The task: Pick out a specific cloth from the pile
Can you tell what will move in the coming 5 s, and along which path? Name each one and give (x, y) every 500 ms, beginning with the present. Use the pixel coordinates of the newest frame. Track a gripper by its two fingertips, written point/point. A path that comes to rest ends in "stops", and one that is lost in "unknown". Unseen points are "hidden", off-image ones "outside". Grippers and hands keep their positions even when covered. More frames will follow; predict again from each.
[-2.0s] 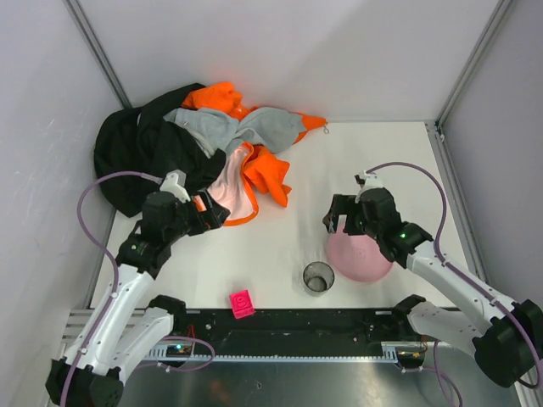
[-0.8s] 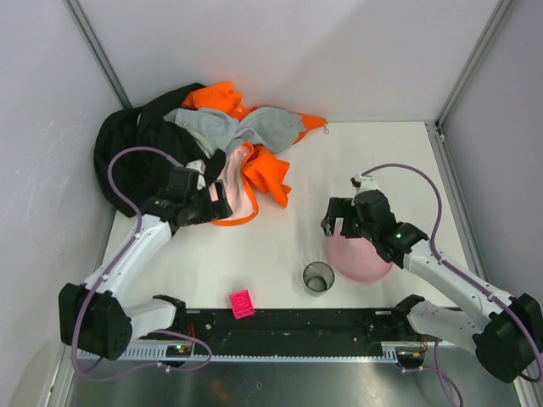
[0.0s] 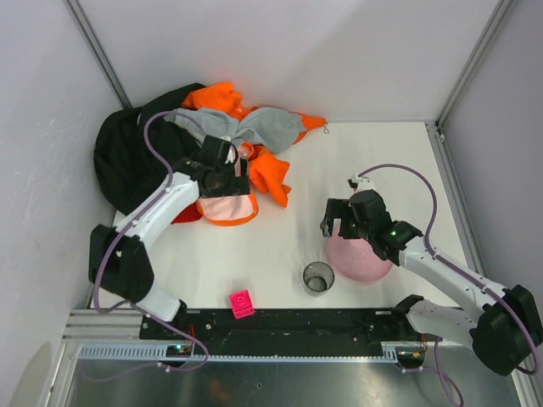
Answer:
orange cloth with pale lining: (248, 154) (248, 154) (248, 156) (242, 150) (226, 134) (230, 145) (232, 148) (235, 151) stops
gray cloth: (238, 131) (238, 131) (238, 131) (238, 129) (240, 124) (247, 143) (247, 146) (244, 144) stops
black cloth: (149, 153) (149, 153) (149, 153) (147, 154) (140, 158) (144, 162) stops
robot's left gripper: (221, 195)/(250, 193) (243, 186)/(268, 185) (257, 191)/(258, 191) (253, 176)/(254, 176) (179, 122)/(180, 122) (190, 173)/(191, 172) (192, 177)/(199, 173) (180, 175)/(203, 160) (171, 195)/(197, 180) (177, 209)/(206, 202) (182, 212)/(211, 214)
robot's right gripper: (322, 225)/(349, 224) (324, 224)/(352, 223) (324, 224)/(351, 223) (322, 225)/(350, 223) (321, 226)/(348, 224) (318, 229)/(345, 227) (319, 229)/(346, 227) (318, 229)/(345, 227) (317, 233)/(344, 231) (316, 235)/(344, 233) (317, 238)/(344, 236)

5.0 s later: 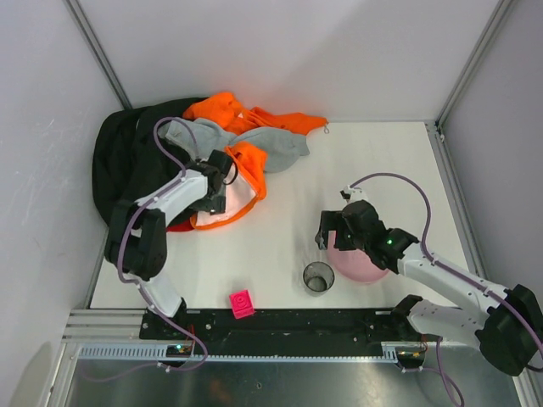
orange cloth with pale lining: (238, 153) (238, 153) (238, 153) (240, 150) (243, 145) (248, 144) (255, 146) (259, 151) stops
gray cloth: (239, 144) (239, 144) (239, 144) (243, 144) (247, 147) (247, 153) (252, 153) stops
black cloth: (146, 164) (146, 164) (146, 164) (145, 159) (142, 149) (143, 140) (153, 138) (160, 135) (163, 137) stops
robot's left gripper: (183, 212)/(211, 214) (183, 202)/(210, 207) (195, 205)/(196, 205) (198, 198)/(198, 198) (188, 143)/(188, 143) (195, 108)/(195, 108) (220, 119)/(220, 119) (230, 137)/(230, 137) (226, 135)/(248, 127) (219, 130)/(244, 121) (243, 166)/(271, 169)

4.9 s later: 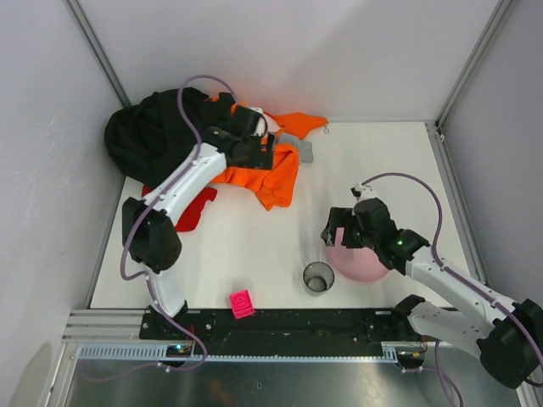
orange cloth with pale lining: (260, 154) (260, 154) (259, 151) (253, 142) stops
robot's left gripper: (240, 164)/(269, 166) (258, 191)/(282, 200) (275, 188)/(280, 190) (252, 143)/(252, 143) (220, 110)/(220, 110) (232, 134)/(232, 133) (227, 136)/(246, 131) (211, 145)/(237, 138) (191, 180)/(220, 174) (166, 183)/(198, 178) (158, 189)/(191, 184)
robot's right gripper: (323, 234)/(350, 234) (330, 232)/(357, 234) (332, 233)/(358, 235) (327, 235)/(353, 237) (324, 234)/(349, 236) (322, 236)/(347, 237) (321, 234)/(346, 236) (313, 231)/(338, 232) (293, 230)/(318, 230) (242, 226)/(265, 224) (201, 222)/(223, 223)

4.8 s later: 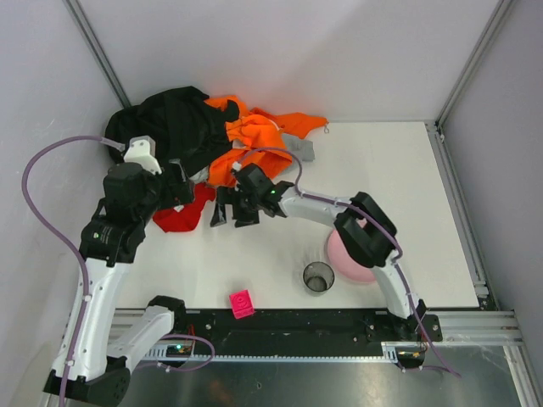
red cloth: (181, 204) (181, 204) (181, 204) (181, 204) (181, 204) (181, 204) (181, 204) (181, 204) (180, 204) (186, 207) (201, 212)
robot's left gripper: (159, 188)/(192, 183) (158, 191)/(191, 186) (160, 191)/(193, 186) (160, 191)/(193, 186) (161, 192)/(194, 186) (163, 195)/(195, 190) (164, 197)/(196, 192) (164, 197)/(196, 192) (164, 197)/(197, 192) (166, 199)/(198, 194) (168, 205)/(199, 199)
robot's right gripper: (212, 224)/(235, 224) (193, 223)/(212, 229) (185, 217)/(199, 228) (181, 214)/(189, 222) (184, 215)/(184, 215) (203, 220)/(203, 220) (198, 205)/(212, 216) (188, 194)/(202, 207) (192, 198)/(194, 199) (202, 207)/(202, 207) (229, 222)/(229, 222)

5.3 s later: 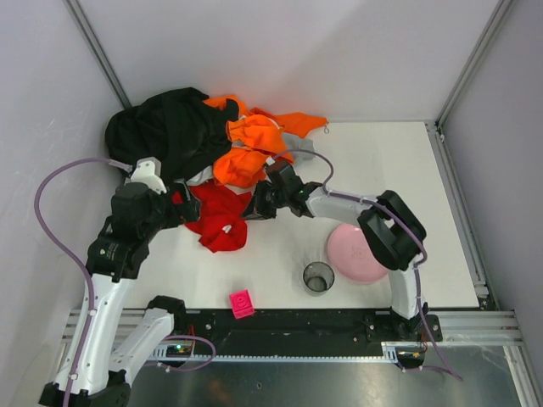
red cloth: (213, 214) (241, 201) (284, 189) (382, 138) (430, 126) (436, 142) (416, 173) (409, 178) stops
robot's left gripper: (169, 208)/(200, 202) (171, 214)/(201, 208) (171, 217)/(201, 211) (173, 218)/(202, 212) (176, 219)/(205, 212) (178, 220)/(207, 213) (181, 220)/(210, 213) stops
robot's right gripper: (242, 217)/(242, 217) (265, 190)/(265, 190) (312, 143)/(312, 143) (397, 81)/(397, 81) (465, 62)/(465, 62) (464, 80)/(464, 80) (425, 153)/(425, 153) (399, 182)/(399, 182) (390, 180)/(401, 189) (367, 167)/(390, 180) (361, 180)/(388, 190)

